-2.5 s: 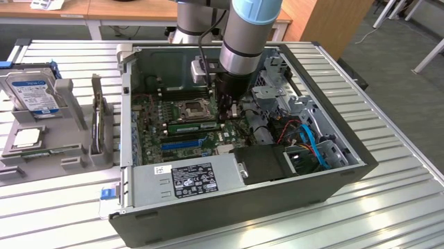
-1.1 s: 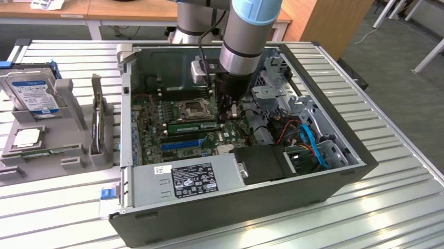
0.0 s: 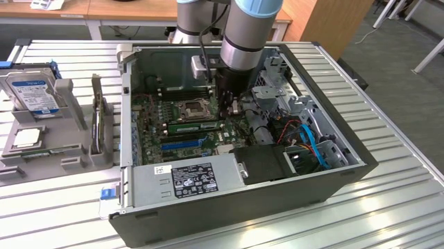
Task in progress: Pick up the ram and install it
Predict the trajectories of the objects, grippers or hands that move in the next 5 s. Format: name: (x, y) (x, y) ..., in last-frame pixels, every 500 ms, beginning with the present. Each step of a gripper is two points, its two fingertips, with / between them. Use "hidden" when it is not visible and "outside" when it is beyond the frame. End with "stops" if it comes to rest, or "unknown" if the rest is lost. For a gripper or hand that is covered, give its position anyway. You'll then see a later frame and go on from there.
black robot gripper: (222, 120)/(221, 118) (222, 118)/(222, 115) (223, 116)/(222, 113) (223, 115)/(222, 113) (223, 115)/(223, 112) (223, 115)/(223, 112) (222, 115)/(222, 112) (221, 115)/(220, 112) (219, 115)/(218, 113) (216, 116)/(215, 113) (213, 116)/(212, 113)

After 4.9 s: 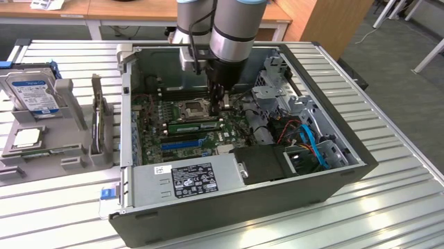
black robot gripper: (214, 116)/(213, 113) (211, 116)/(210, 114) (209, 117)/(208, 114) (206, 117)/(205, 114) (203, 117)/(202, 115) (200, 118)/(200, 115) (197, 118)/(197, 115) (194, 119)/(194, 116) (192, 119)/(191, 116) stops

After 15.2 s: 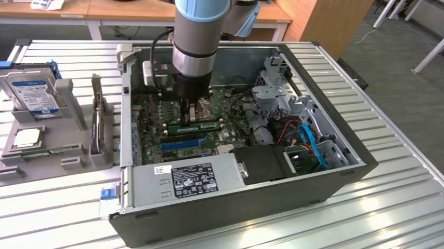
black robot gripper: (185, 127)/(185, 124) (185, 127)/(185, 124) (185, 127)/(185, 125) (185, 127)/(185, 125) (185, 127)/(185, 124) (185, 125)/(185, 122) (185, 122)/(185, 119) (185, 119)/(185, 117) (185, 117)/(185, 114) (185, 115)/(185, 112) (185, 113)/(185, 110)

